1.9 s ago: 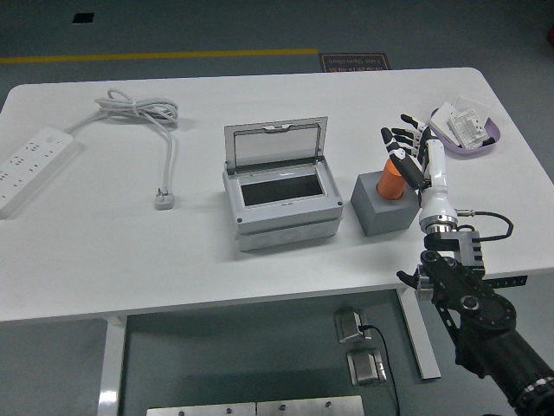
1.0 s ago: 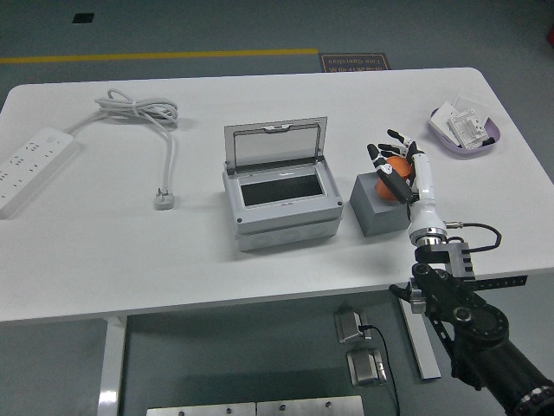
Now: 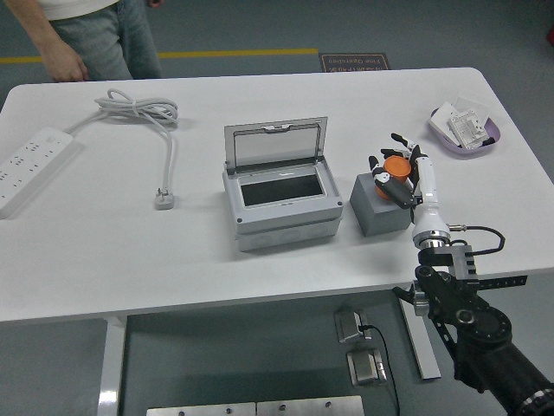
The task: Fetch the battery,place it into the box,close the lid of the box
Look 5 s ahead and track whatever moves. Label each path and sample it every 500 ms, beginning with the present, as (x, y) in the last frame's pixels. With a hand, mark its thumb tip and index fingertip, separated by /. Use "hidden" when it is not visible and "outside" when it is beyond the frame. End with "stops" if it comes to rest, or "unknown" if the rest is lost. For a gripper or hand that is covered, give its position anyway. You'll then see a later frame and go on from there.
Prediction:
orange cylindrical battery: (393, 178) (392, 178) (393, 179) (394, 180) (396, 178) (392, 166) (359, 142) (325, 147) (303, 160) (294, 172) (293, 178)
white and black robot hand: (371, 158)/(392, 135) (370, 160)/(390, 139) (373, 164)/(389, 142) (380, 166)/(382, 151) (381, 162)/(381, 154) (375, 147)/(375, 137) (335, 129)/(332, 119) (299, 139)/(293, 131) (279, 156)/(272, 151) (271, 175)/(264, 168) (269, 182)/(262, 177)
human hand on the left: (87, 76)/(81, 85) (125, 81)/(118, 90) (170, 75)/(163, 83) (196, 73)/(186, 85) (213, 90)/(194, 119) (216, 90)/(198, 117) (231, 90)/(224, 114) (251, 114)/(250, 137) (259, 130)/(261, 153) stops
human hand on the right: (149, 3)/(155, 7) (272, 37)/(279, 39) (270, 57)/(275, 67) (320, 78)/(336, 98) (293, 84)/(342, 111) (293, 85)/(339, 110) (297, 92)/(323, 106) (285, 110)/(296, 124) (277, 119)/(284, 138) (279, 118)/(286, 141) (280, 116)/(287, 143)

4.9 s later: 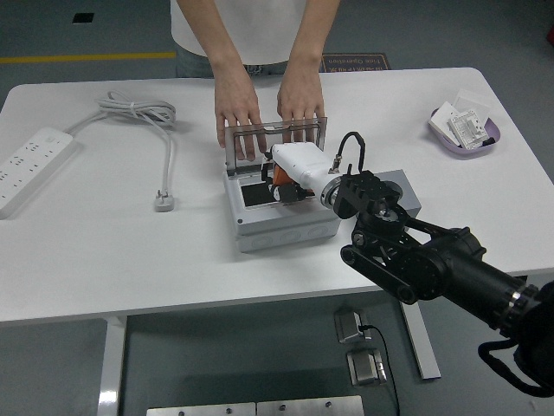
orange cylindrical battery: (293, 179) (292, 178) (290, 180) (291, 181) (293, 187) (278, 193) (267, 193) stops
white and black robot hand: (270, 183)/(263, 178) (266, 176)/(260, 173) (251, 180)/(255, 165) (245, 186)/(256, 164) (243, 189)/(258, 166) (243, 189)/(258, 163) (251, 176)/(266, 147) (260, 144)/(276, 116) (261, 124)/(279, 103) (262, 126)/(280, 106) (261, 145)/(278, 121)
human hand on the right: (280, 116)/(287, 143) (280, 116)/(287, 144) (280, 116)/(287, 145) (280, 116)/(287, 145) (280, 116)/(287, 146) (280, 116)/(287, 147) (280, 116)/(287, 149) (280, 116)/(287, 153) (280, 117)/(288, 154) (280, 117)/(288, 155) (278, 115)/(286, 149)

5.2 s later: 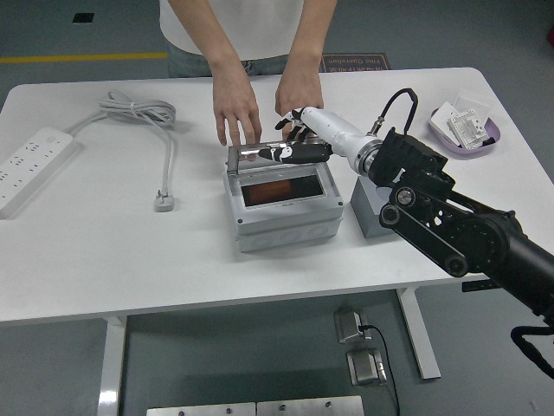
transparent hinged box lid: (278, 156) (279, 168) (281, 178) (281, 185) stops
white and black robot hand: (260, 153)/(276, 127) (255, 170)/(271, 143) (252, 179)/(267, 151) (258, 179)/(274, 152) (282, 151)/(301, 124) (356, 91)/(382, 62) (461, 58)/(490, 39) outside outside outside outside
human hand on the left: (258, 141)/(252, 159) (257, 141)/(252, 159) (221, 119)/(216, 136) (68, 44)/(59, 53) (26, 92)/(12, 98) outside outside outside outside outside outside
human hand on the right: (277, 114)/(286, 146) (272, 115)/(284, 149) (268, 116)/(283, 145) (258, 117)/(283, 144) outside outside outside outside outside outside outside

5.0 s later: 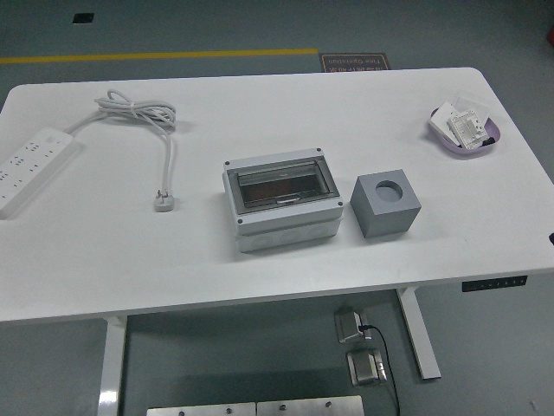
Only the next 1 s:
robot's right hand: outside outside (544, 46)

